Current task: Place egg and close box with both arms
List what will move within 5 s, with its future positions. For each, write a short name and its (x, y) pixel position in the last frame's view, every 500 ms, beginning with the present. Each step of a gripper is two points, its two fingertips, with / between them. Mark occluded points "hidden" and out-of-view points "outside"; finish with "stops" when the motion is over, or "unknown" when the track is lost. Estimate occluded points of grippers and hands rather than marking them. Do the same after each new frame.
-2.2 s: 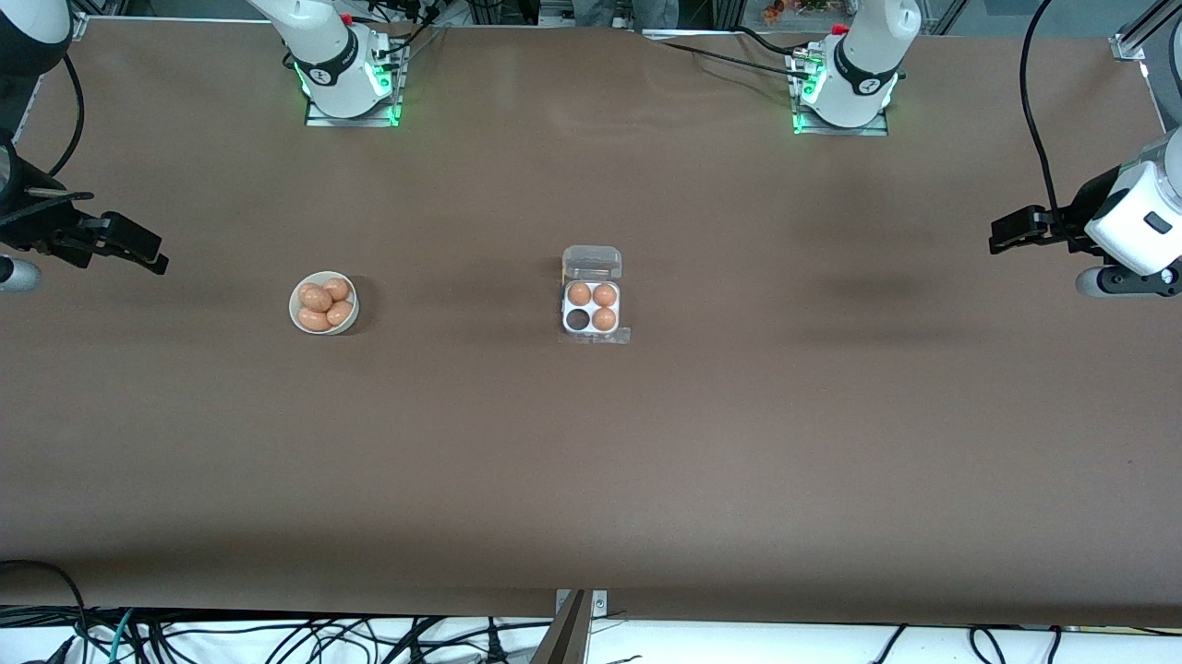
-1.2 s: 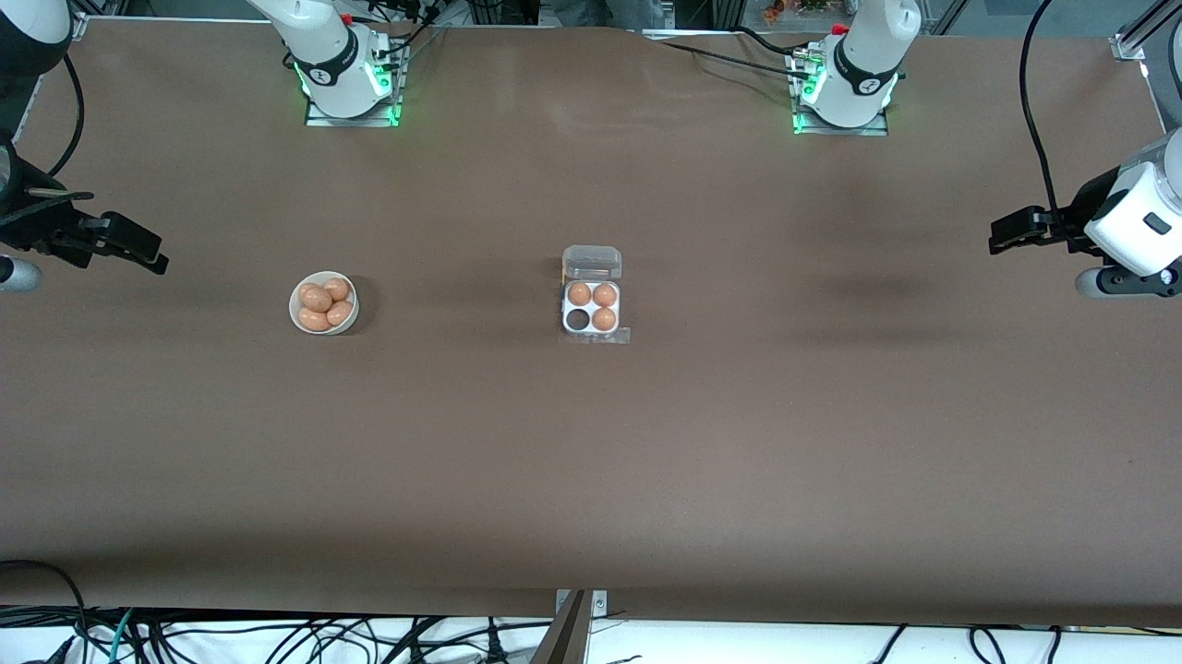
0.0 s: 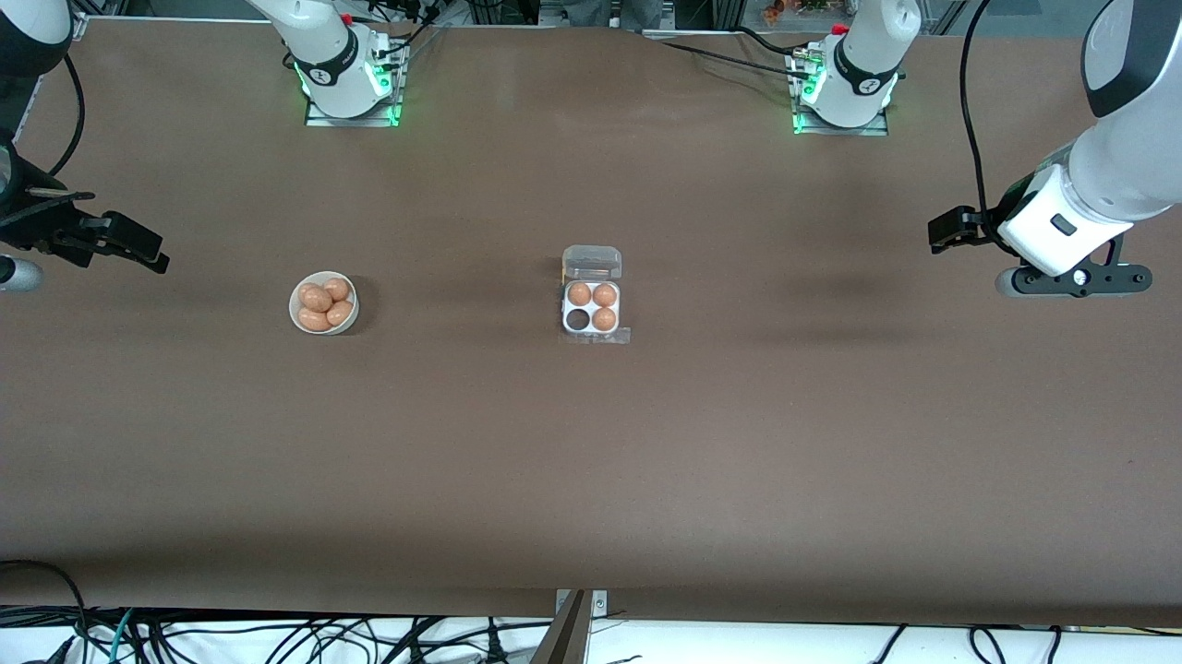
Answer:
robot's left gripper: (936, 246)/(1008, 245) (937, 247)/(1008, 246) (945, 249)/(1017, 246) (957, 251)/(1029, 247) stops
robot's right gripper: (92, 261)/(162, 267) (92, 260)/(163, 266) (93, 260)/(163, 266) (93, 260)/(163, 266) (93, 260)/(163, 266) (160, 281)/(223, 285) (250, 326)/(304, 326) (289, 313)/(338, 312) (294, 305)/(343, 302) (307, 305)/(336, 304) (309, 306)/(334, 305)

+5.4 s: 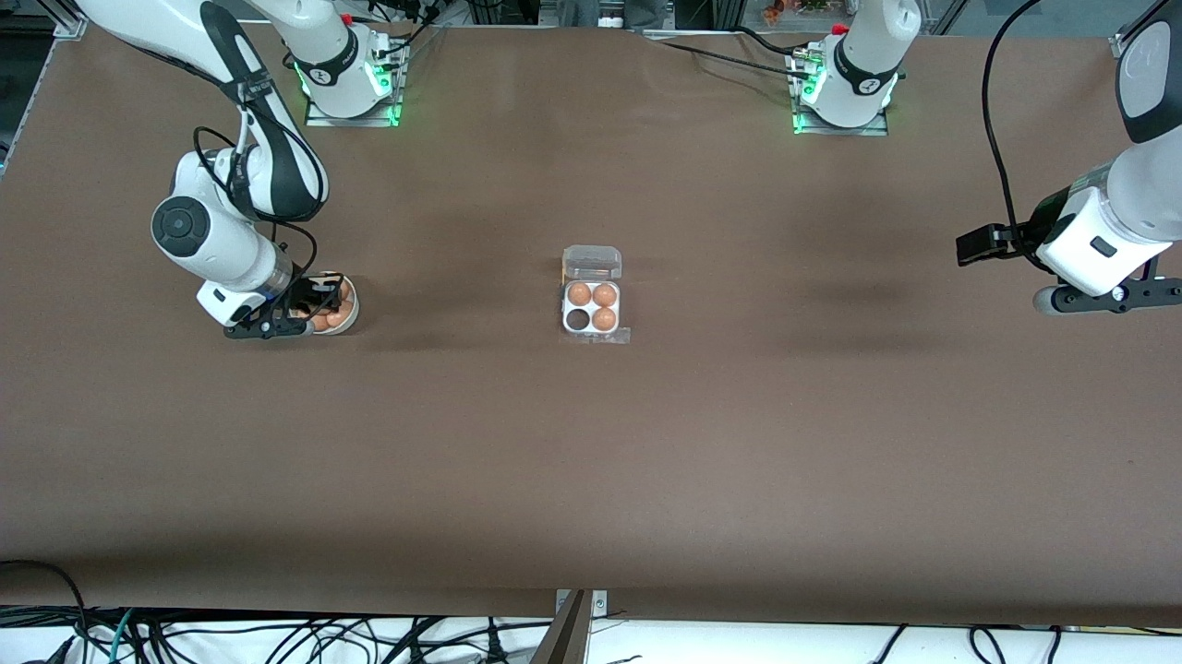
brown egg: (316, 299) (317, 300) (334, 305) (426, 319) (534, 323) (578, 319) hidden hidden (578, 317) stops
robot's left gripper: (962, 258)/(1032, 253) (962, 258)/(1033, 253) (980, 259)/(1053, 258) (978, 260)/(1050, 259) (980, 260)/(1052, 259) (979, 261)/(1051, 259) (979, 261)/(1051, 260) (974, 260)/(1046, 260) (966, 260)/(1037, 260) (912, 253)/(982, 259) (809, 243)/(861, 248)
robot's right gripper: (308, 310)/(333, 308) (299, 316)/(324, 315) (311, 323)/(338, 320) (409, 332)/(436, 332) (510, 332)/(536, 336) (559, 321)/(585, 325) (567, 314)/(592, 317) (566, 314)/(591, 317) (550, 318)/(598, 323) (503, 361)/(554, 367) (429, 387)/(482, 400)

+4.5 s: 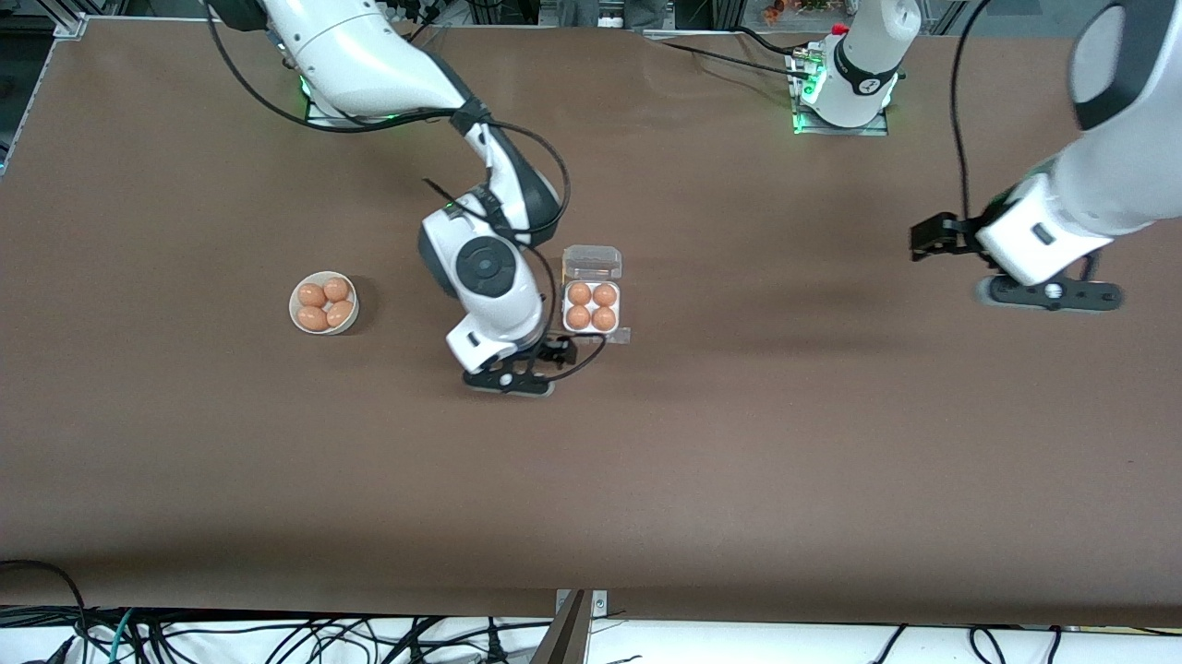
clear plastic egg box lid: (591, 262) (591, 262) (591, 262) (591, 262) hidden hidden hidden hidden hidden (591, 304) (591, 304)
robot's left gripper: (916, 254)/(986, 260) (812, 244)/(865, 248) (712, 216)/(756, 214) (657, 201)/(676, 200) (617, 194)/(633, 192) (593, 203)/(608, 202) (584, 223)/(598, 221) (576, 235)/(591, 232) (578, 249)/(597, 246) (594, 289)/(624, 282) (655, 357)/(706, 342)
robot's right gripper: (506, 359)/(557, 365) (434, 387)/(486, 400) (258, 367)/(319, 376) (106, 255)/(174, 268) (66, 221)/(136, 233) (79, 253)/(148, 263) (75, 256)/(149, 259) (81, 258)/(155, 261) stops

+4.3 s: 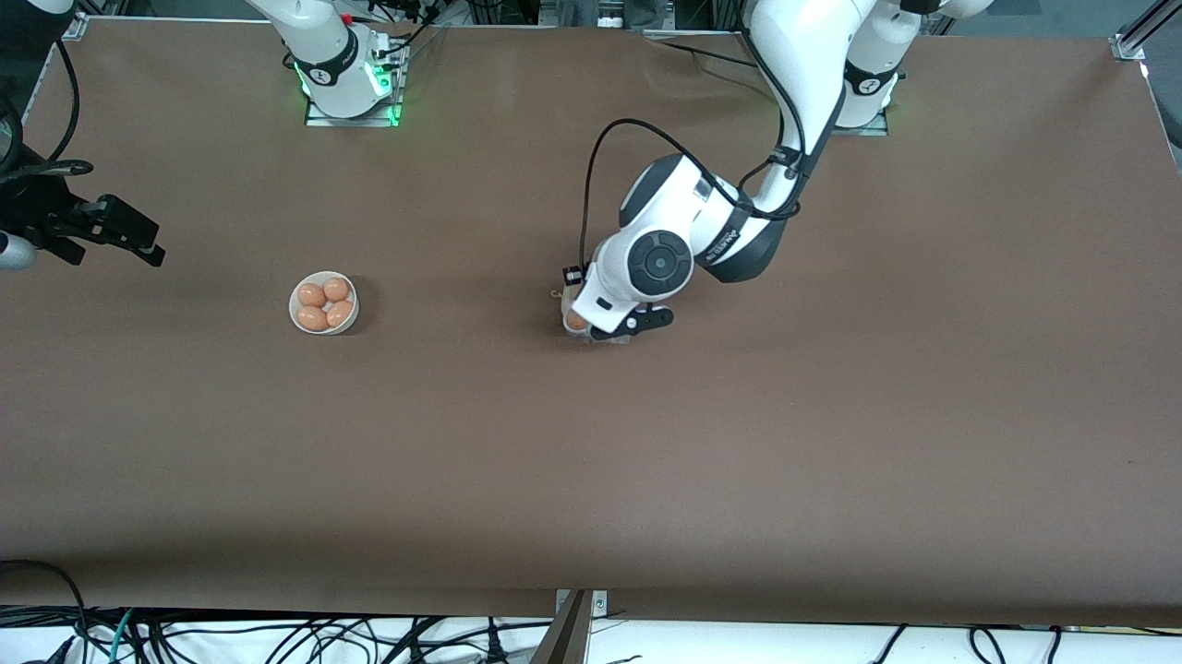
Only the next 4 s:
robot's left gripper: (583, 272)/(610, 266) (624, 332)/(672, 319) (718, 393)/(773, 376) (820, 409)/(880, 394) (943, 390)/(1012, 381) (1004, 331)/(1077, 328) (986, 277)/(1056, 277) (986, 256)/(1055, 257) (980, 256)/(1049, 258)

